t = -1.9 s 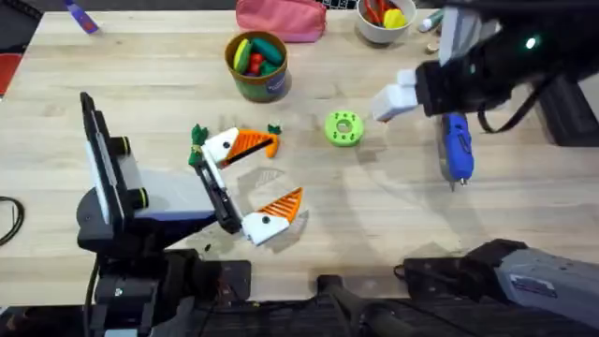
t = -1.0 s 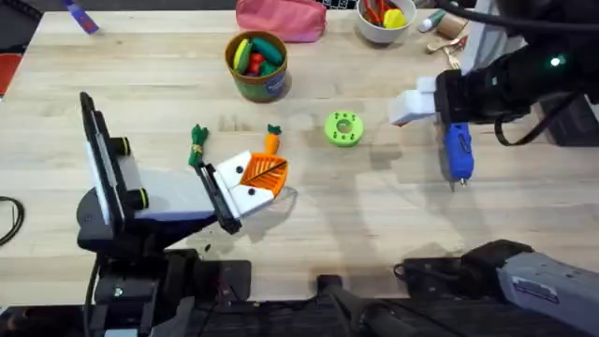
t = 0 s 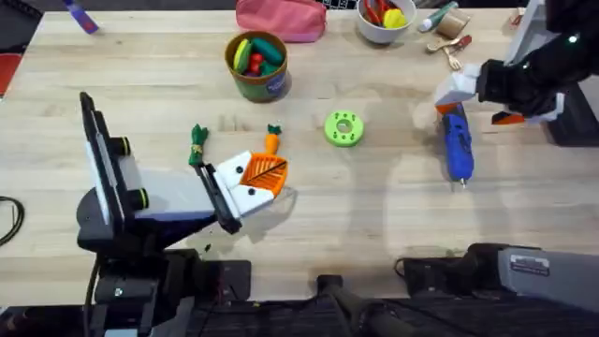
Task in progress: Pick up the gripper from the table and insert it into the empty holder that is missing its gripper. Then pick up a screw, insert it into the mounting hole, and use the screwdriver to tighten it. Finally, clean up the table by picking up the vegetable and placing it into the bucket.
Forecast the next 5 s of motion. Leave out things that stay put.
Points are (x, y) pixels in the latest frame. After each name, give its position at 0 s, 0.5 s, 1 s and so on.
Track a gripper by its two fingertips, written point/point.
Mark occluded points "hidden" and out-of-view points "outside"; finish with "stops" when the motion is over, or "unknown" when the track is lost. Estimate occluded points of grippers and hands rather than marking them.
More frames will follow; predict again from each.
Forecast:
blue electric screwdriver: (457, 140) (457, 140) (457, 140) (457, 140) (456, 132) (453, 83) (424, 10) (326, 0) (240, 9) (208, 51) (206, 67)
right gripper: (440, 111)/(493, 123) (432, 125)/(482, 129) (432, 128)/(478, 130) (436, 129)/(473, 131) (444, 121)/(469, 124) (443, 88)/(471, 94) outside outside outside (172, 19)/(185, 0) (179, 64)/(191, 34)

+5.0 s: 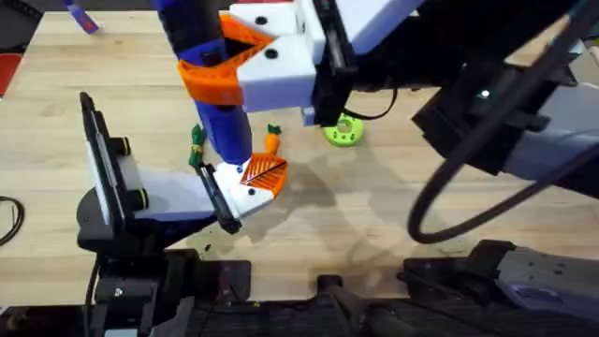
blue electric screwdriver: (206, 67) (199, 71) (197, 78) (194, 85) (191, 82) (188, 73) (186, 68) (184, 68) (184, 72) (185, 76) (185, 79)
right gripper: (179, 64)/(191, 34) (176, 80)/(187, 47) (175, 87)/(185, 54) (174, 94)/(183, 61) (170, 92)/(180, 59) (164, 85)/(175, 51) (161, 82)/(172, 46) (161, 85)/(171, 47) (162, 88)/(171, 51) (164, 91)/(173, 55) (166, 94)/(175, 58)

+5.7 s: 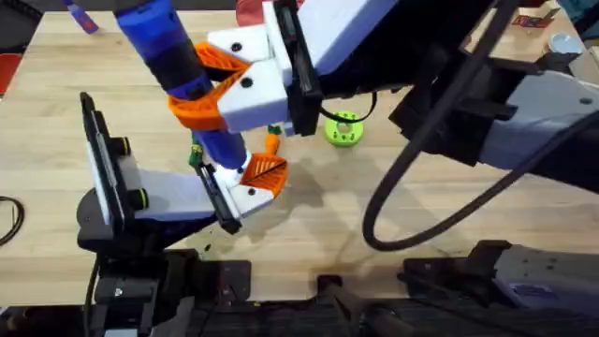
blue electric screwdriver: (186, 84) (184, 85) (183, 81) (216, 51) (358, 26) (438, 80) (430, 108) (425, 116) stops
left gripper: (285, 161)/(286, 164) (285, 161)/(286, 164) (285, 161)/(286, 164) (285, 161)/(286, 164) (285, 161)/(286, 164) (285, 161)/(286, 164) (285, 161)/(286, 164) (285, 161)/(286, 164) (281, 152)/(293, 174) (270, 133)/(300, 183) (241, 114)/(283, 153)
right gripper: (168, 99)/(178, 64) (165, 101)/(175, 65) (162, 96)/(172, 60) (184, 57)/(198, 28) (325, 19)/(349, 11) (413, 84)/(436, 63) (412, 113)/(425, 94) (402, 130)/(419, 97) (393, 122)/(425, 80) (403, 75)/(454, 59) (455, 70)/(516, 73)

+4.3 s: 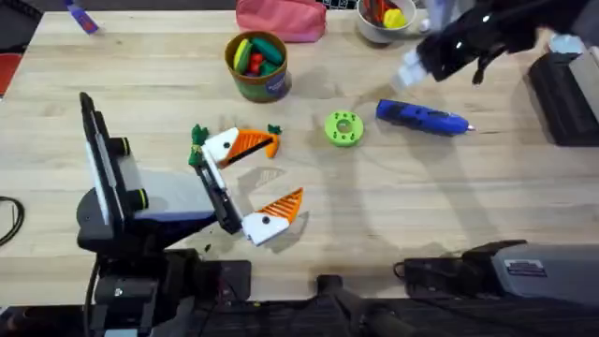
orange toy carrot: (272, 141) (272, 141) (272, 141) (272, 141) (272, 141) (272, 141) (272, 141) (272, 133) (266, 52) (253, 54) (255, 60)
left gripper: (274, 139)/(302, 188) (255, 122)/(291, 167) (222, 103)/(270, 130) (199, 95)/(256, 106) (211, 112)/(275, 116) (245, 133)/(298, 136) (259, 143)/(284, 144) (266, 139)/(279, 140) (259, 56)/(272, 58) (246, 54)/(260, 57) (196, 88)/(233, 84)
right gripper: (393, 90)/(436, 65) (432, 69)/(489, 64) (454, 83)/(516, 92) (431, 101)/(495, 115) stops

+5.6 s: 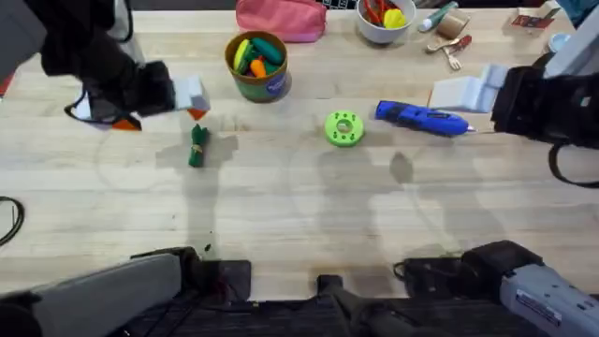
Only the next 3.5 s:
green toy asparagus bundle: (197, 146) (197, 146) (197, 146) (197, 147) (191, 137) (179, 80) (235, 51) (258, 58)
left gripper: (137, 128)/(199, 117) (151, 146)/(209, 140) (171, 152)/(213, 151) (185, 152)/(209, 153) (185, 140)/(196, 142) (174, 84)/(185, 86) (227, 50)/(243, 54) (236, 50)/(274, 57)

